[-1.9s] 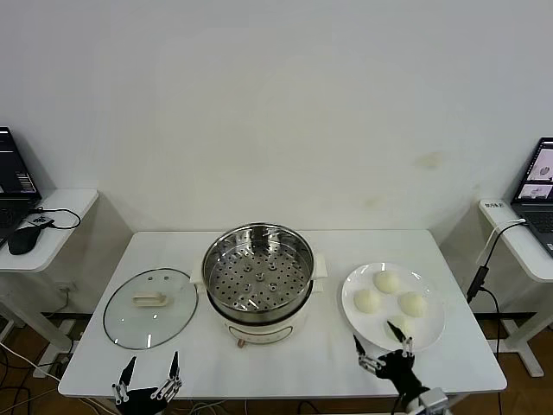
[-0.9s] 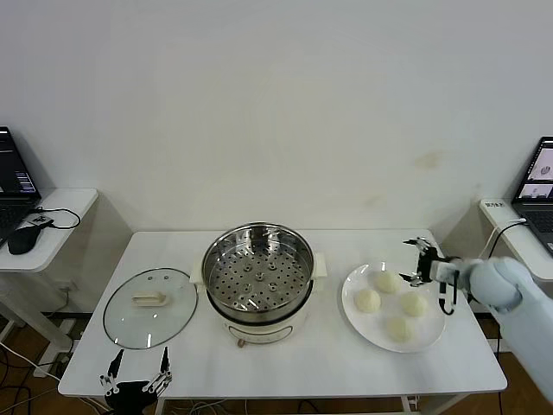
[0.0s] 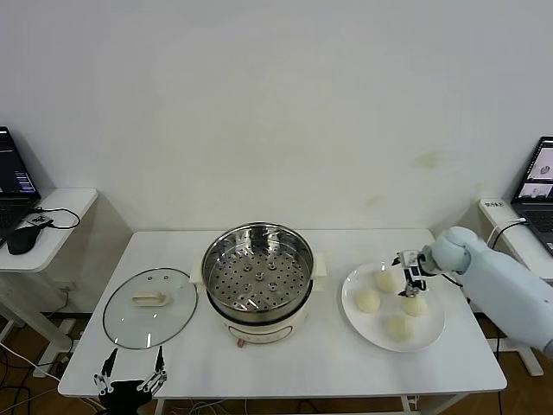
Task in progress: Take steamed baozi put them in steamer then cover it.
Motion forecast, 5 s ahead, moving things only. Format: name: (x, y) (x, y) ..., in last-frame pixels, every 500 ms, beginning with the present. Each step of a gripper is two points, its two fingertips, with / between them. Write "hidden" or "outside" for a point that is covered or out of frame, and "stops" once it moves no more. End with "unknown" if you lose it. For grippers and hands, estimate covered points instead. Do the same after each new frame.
white baozi: (387, 281) (387, 281) (387, 280) (369, 242) (342, 212) (284, 223) (259, 246) (256, 249) stops
robot's left gripper: (115, 349)/(158, 347) (113, 349)/(157, 346) (114, 347)/(158, 345) (116, 346)/(160, 344) (113, 341)/(157, 339) (108, 337)/(153, 334) (107, 336)/(152, 332) (107, 334)/(152, 331) (106, 332)/(151, 329) stops
robot's right gripper: (391, 269)/(396, 296) (388, 272)/(393, 295) (389, 270)/(393, 290) (383, 230)/(388, 252) (322, 196)/(332, 219) (265, 222)/(282, 241) (251, 242)/(271, 255) (244, 242)/(270, 254) (258, 219)/(283, 238) (332, 219)/(348, 249) (376, 261)/(387, 292)

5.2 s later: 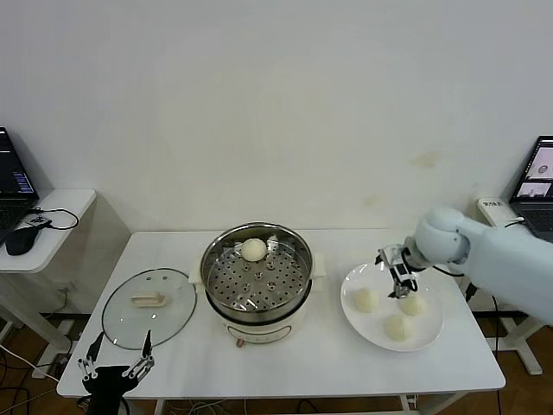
white baozi: (367, 300) (367, 300) (367, 300) (366, 295) (371, 279) (335, 236) (270, 241) (241, 257) (226, 271) stops
robot's left gripper: (101, 333)/(146, 331) (97, 334)/(143, 333) (97, 335)/(143, 332) (96, 335)/(142, 332) (96, 331)/(142, 329) (98, 327)/(144, 325) (90, 326)/(137, 323) (90, 325)/(137, 322) (90, 324)/(137, 321) (95, 322)/(141, 320) (100, 326)/(145, 324)
robot's right gripper: (379, 272)/(389, 303) (371, 287)/(380, 316) (363, 287)/(371, 315) (364, 290)/(369, 311) (367, 262)/(372, 284) (323, 219)/(327, 244) (257, 234)/(260, 259) (227, 258)/(229, 282) (228, 254)/(230, 285) (281, 233)/(288, 264) (366, 258)/(379, 290)

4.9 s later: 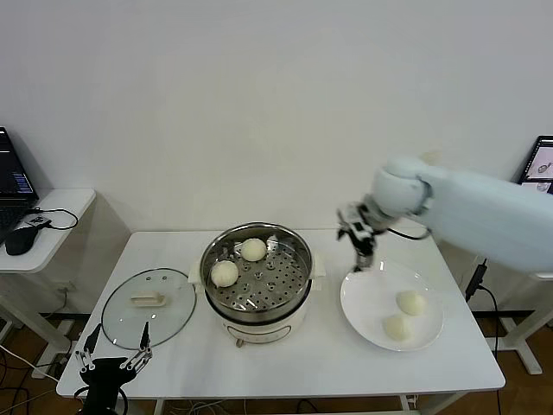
white baozi: (398, 327) (398, 327) (398, 327) (398, 326) (399, 317) (385, 281) (342, 233) (281, 249) (261, 277) (260, 288) (259, 294)
robot's left gripper: (98, 325)/(144, 323) (99, 331)/(145, 329) (97, 331)/(143, 329) (95, 331)/(140, 329) (94, 330)/(140, 328) (95, 327)/(141, 325) (92, 326)/(139, 323) (85, 326)/(133, 323) stops
robot's right gripper: (353, 250)/(365, 281) (393, 291)/(406, 323) (400, 312)/(412, 344) (397, 315)/(406, 344) (397, 314)/(404, 337) (389, 263)/(394, 287) (326, 215)/(332, 240) (267, 250)/(283, 271) (249, 277)/(271, 292) (248, 288)/(272, 301) (246, 272)/(276, 290)

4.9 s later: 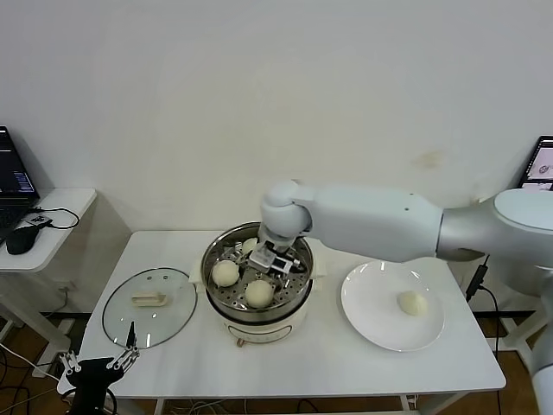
white baozi: (413, 303) (413, 303) (413, 303) (413, 303) (413, 303) (413, 303) (413, 302) (400, 284) (377, 256) (348, 232) (296, 239)
robot's left gripper: (83, 326)/(130, 322) (84, 321)/(131, 318) (91, 318)/(137, 316) (91, 322)/(138, 319) (88, 322)/(135, 320) (89, 322)/(136, 319) (90, 323)/(136, 320) (90, 323)/(136, 320) (91, 320)/(138, 317) (89, 318)/(136, 314) (84, 317)/(131, 313)
robot's right gripper: (244, 278)/(274, 295) (278, 236)/(302, 262) (364, 235)/(379, 266) (410, 265)/(420, 296) (417, 282)/(425, 312) (412, 290)/(420, 319) (411, 292)/(417, 316) (413, 290)/(418, 310) (395, 253)/(401, 275) (343, 219)/(349, 243) (290, 229)/(296, 252)

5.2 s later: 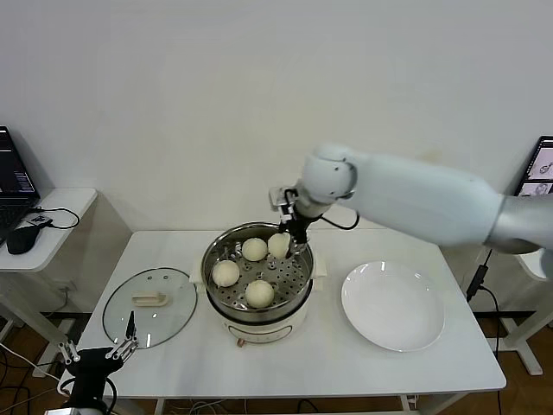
white baozi: (281, 246) (279, 262) stops
robot's left gripper: (82, 316)/(129, 312) (81, 314)/(129, 310) (81, 315)/(128, 311) (81, 314)/(128, 310) (81, 315)/(127, 312) (79, 302)/(118, 312) (118, 303)/(134, 322) (127, 285)/(137, 305) (134, 279)/(142, 299) (139, 271)/(148, 291) (140, 272)/(146, 286)
robot's right gripper: (281, 239)/(286, 261) (280, 254)/(284, 276) (280, 248)/(285, 277) (286, 228)/(287, 260) (315, 208)/(297, 238) (393, 230)/(362, 247) (461, 277)/(423, 287) (480, 298)/(440, 306) (484, 307)/(444, 313) (485, 312)/(445, 319) (482, 315)/(442, 321)

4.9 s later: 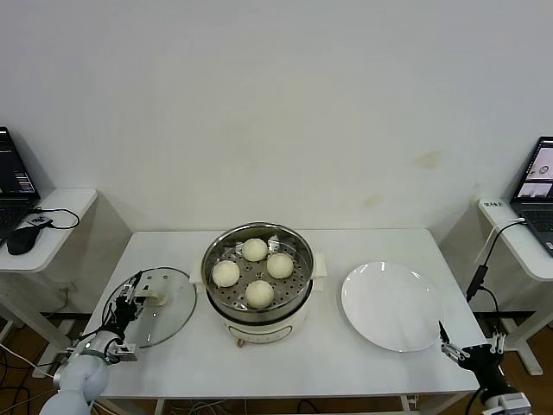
glass lid with cream handle: (149, 307) (145, 305) (126, 297) (136, 287) (166, 276) (196, 266) (230, 260) (248, 259) (252, 262) (257, 265) (257, 265)
robot's left gripper: (140, 270)/(147, 286) (142, 278)/(144, 281) (124, 271)/(125, 273) (106, 250)/(108, 251) (139, 229)/(141, 231) (187, 232)/(188, 235) (228, 225)/(229, 227) (252, 227)/(252, 229) (256, 232)/(256, 235) stops
robot's right gripper: (483, 315)/(443, 321) (478, 314)/(439, 321) (474, 309)/(436, 317) (461, 305)/(424, 315) (445, 307)/(410, 317) (431, 311)/(396, 321) (422, 320)/(388, 331) (419, 324)/(386, 335) (417, 326)/(384, 337) (414, 328)/(382, 339) (412, 328)/(379, 340)

